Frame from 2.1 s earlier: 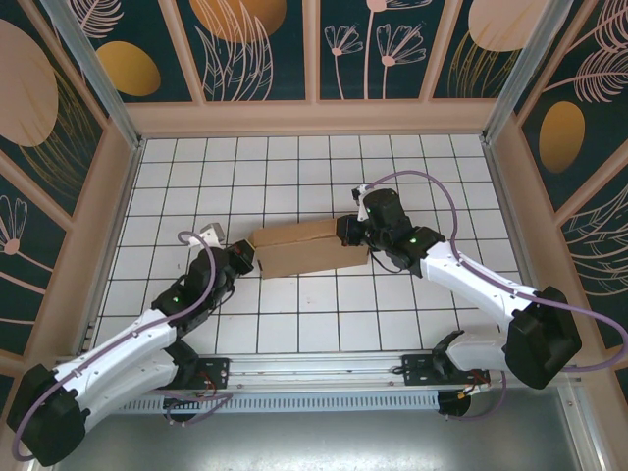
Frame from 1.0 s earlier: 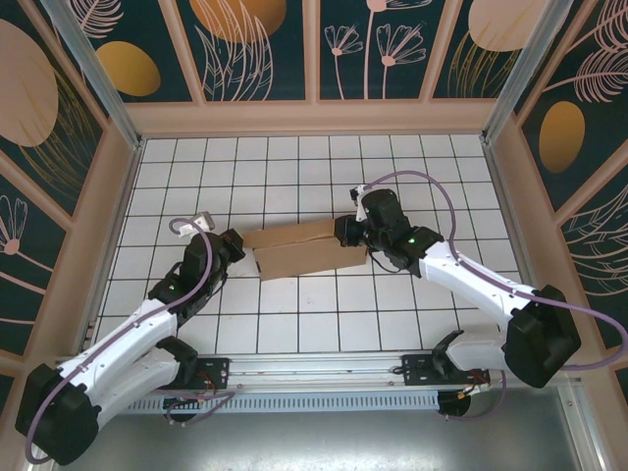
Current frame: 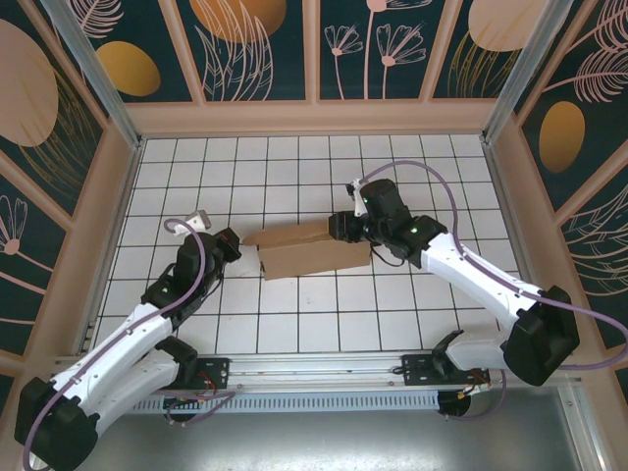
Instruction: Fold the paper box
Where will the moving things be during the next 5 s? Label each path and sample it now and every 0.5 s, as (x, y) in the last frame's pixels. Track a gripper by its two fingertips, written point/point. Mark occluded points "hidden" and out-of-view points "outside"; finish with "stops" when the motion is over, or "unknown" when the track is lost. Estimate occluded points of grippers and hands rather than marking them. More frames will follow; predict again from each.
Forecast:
brown cardboard box: (313, 249) (314, 249) (315, 248) (316, 247) (316, 247) (315, 247) (313, 245) (310, 241) (308, 236) (312, 225) (314, 224)
robot's left gripper: (231, 231)/(231, 231) (233, 215)/(246, 214) (232, 219)/(247, 223) (231, 223)/(248, 232) (234, 230)/(250, 238) (235, 232)/(251, 241) (237, 230)/(250, 238) (246, 234)/(247, 234) (251, 223)/(251, 223) (253, 223)/(253, 223) (257, 216)/(258, 216)
robot's right gripper: (331, 224)/(344, 222) (360, 203)/(374, 197) (394, 220)/(404, 206) (384, 223)/(390, 210) (377, 222)/(381, 212) (379, 218)/(379, 218) (376, 219)/(376, 219) (373, 219)/(373, 218) (369, 217)/(369, 217) (368, 203)/(368, 203) (369, 200)/(369, 200)

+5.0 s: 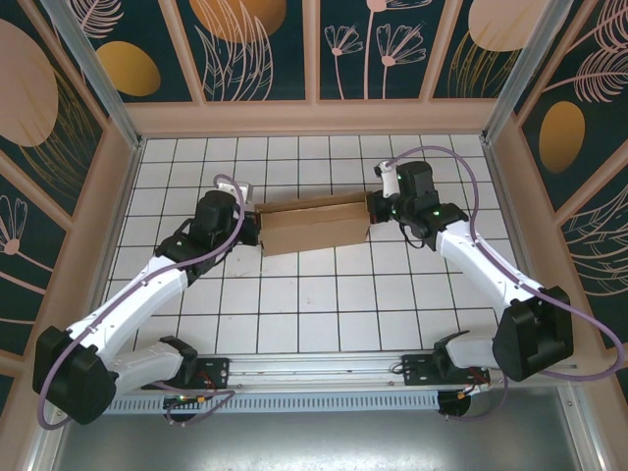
brown cardboard box: (314, 224) (316, 225) (315, 223) (315, 226) (313, 229) (313, 231) (314, 234) (314, 235) (314, 239) stops
robot's left gripper: (257, 216)/(258, 216) (261, 216)/(261, 216) (262, 207)/(262, 207) (260, 214)/(261, 214) (257, 210)/(257, 210) (255, 220)/(256, 220) (256, 226)/(257, 226) (255, 228)/(256, 228) (255, 229)/(255, 229) (258, 234)/(258, 234) (257, 234)/(257, 234)
robot's right gripper: (369, 200)/(369, 200) (372, 199)/(372, 199) (372, 198)/(372, 198) (371, 201)/(371, 201) (369, 204)/(369, 204) (369, 204)/(369, 204) (367, 203)/(367, 203) (366, 203)/(366, 203) (371, 212)/(371, 212) (373, 223)/(374, 223) (358, 223)/(372, 215)

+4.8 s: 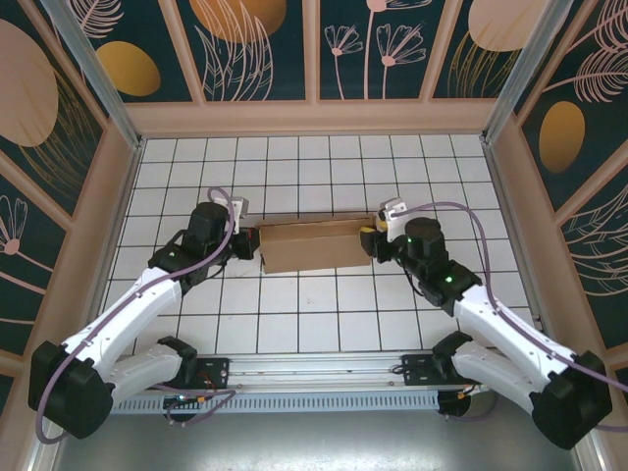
brown cardboard box: (316, 242) (316, 242) (314, 245) (312, 247) (312, 247) (314, 245) (315, 244) (315, 244) (311, 248) (308, 253) (306, 258)
robot's left gripper: (257, 235)/(257, 235) (257, 235)/(257, 235) (256, 235)/(258, 235) (253, 250)/(264, 250) (246, 232)/(255, 231) (253, 241)/(260, 239) (253, 239)/(260, 237) (253, 238)/(259, 237) (254, 238)/(257, 237) (250, 251)/(250, 251) (249, 257)/(249, 257)
robot's right gripper: (363, 229)/(378, 223) (352, 193)/(352, 193) (353, 214)/(353, 214) (350, 221)/(351, 221) (351, 221)/(351, 221) (352, 222)/(352, 222) (367, 206)/(373, 206) (370, 225)/(375, 225) (370, 229)/(371, 229) (365, 250)/(365, 250) (364, 261)/(364, 261)

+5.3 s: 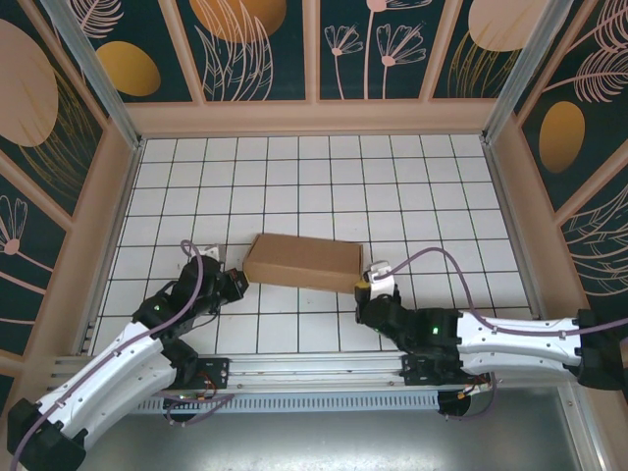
brown cardboard box: (304, 262) (312, 264) (314, 262) (315, 259) (316, 245) (317, 230) stops
robot's left gripper: (245, 278)/(246, 278) (258, 297)/(258, 297) (260, 277)/(273, 274) (249, 258)/(267, 255) (264, 245)/(275, 243) (262, 230)/(280, 226) (207, 158)/(245, 153) (169, 221)/(205, 217) (166, 221)/(201, 214) (168, 217)/(203, 211) (168, 214)/(203, 209)
robot's right gripper: (358, 284)/(359, 284) (361, 288)/(361, 288) (360, 262)/(371, 262) (359, 258)/(372, 260) (363, 238)/(370, 240) (359, 226)/(372, 230) (378, 164)/(411, 166) (413, 204)/(449, 206) (442, 189)/(476, 199) (428, 226)/(460, 233) (428, 208)/(461, 214)

